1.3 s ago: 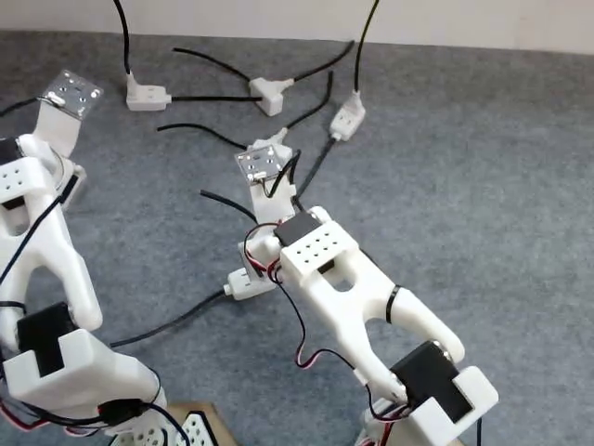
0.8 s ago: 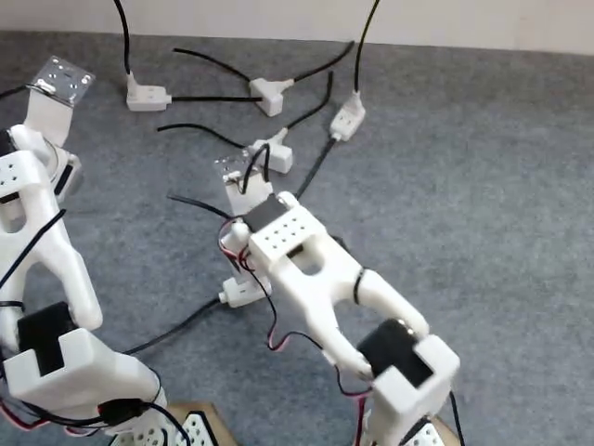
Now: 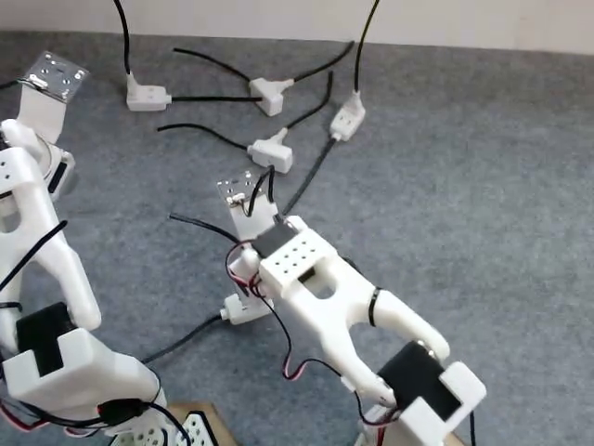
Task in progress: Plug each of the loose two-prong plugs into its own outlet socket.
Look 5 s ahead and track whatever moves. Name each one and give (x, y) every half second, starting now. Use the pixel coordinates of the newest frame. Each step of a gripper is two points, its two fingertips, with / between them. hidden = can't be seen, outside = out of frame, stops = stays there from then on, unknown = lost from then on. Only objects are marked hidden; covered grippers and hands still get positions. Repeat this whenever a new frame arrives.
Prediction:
white outlet socket with black cord: (249, 306) (253, 307) (257, 308) (257, 304) (256, 300) (256, 300) (259, 298) (263, 295) (270, 262) (278, 230) (278, 230)
white plug with black cord: (257, 283) (262, 287) (266, 291) (268, 289) (269, 288) (269, 288) (270, 281) (270, 274) (275, 243) (280, 211) (280, 211)
left gripper: (58, 186)/(41, 177) (58, 186)/(41, 177) (58, 186)/(41, 177) (119, 184)/(97, 172) (180, 182)/(153, 167) (234, 218)/(186, 197) (237, 226)/(208, 212) (239, 233)/(231, 227) (250, 205)/(232, 195) (260, 177)/(232, 164) (183, 191)/(158, 183)
right gripper: (250, 294)/(266, 283) (255, 297)/(272, 286) (260, 301)/(278, 289) (314, 292)/(336, 282) (368, 283)/(394, 274) (355, 302)/(379, 292) stops

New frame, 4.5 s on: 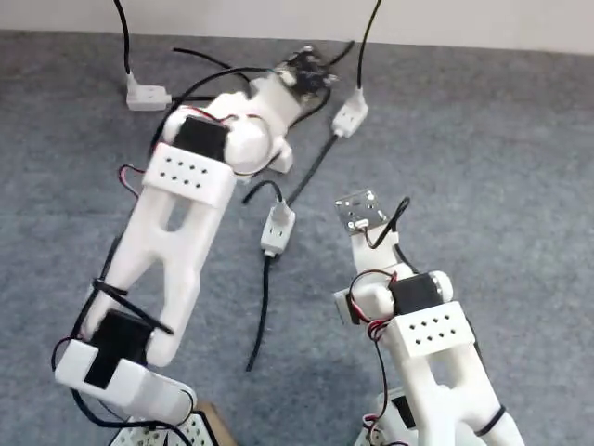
left gripper: (260, 177)/(232, 164) (183, 191)/(158, 183) (192, 235)/(172, 228) (198, 269)/(181, 262) (197, 288)/(182, 281) (197, 307)/(183, 300) (197, 314)/(184, 308) stops
right gripper: (355, 302)/(379, 292) (357, 303)/(380, 293) (379, 303)/(402, 297) (395, 302)/(416, 300) (402, 299)/(419, 298) (409, 297)/(422, 297) (418, 296)/(429, 297) stops

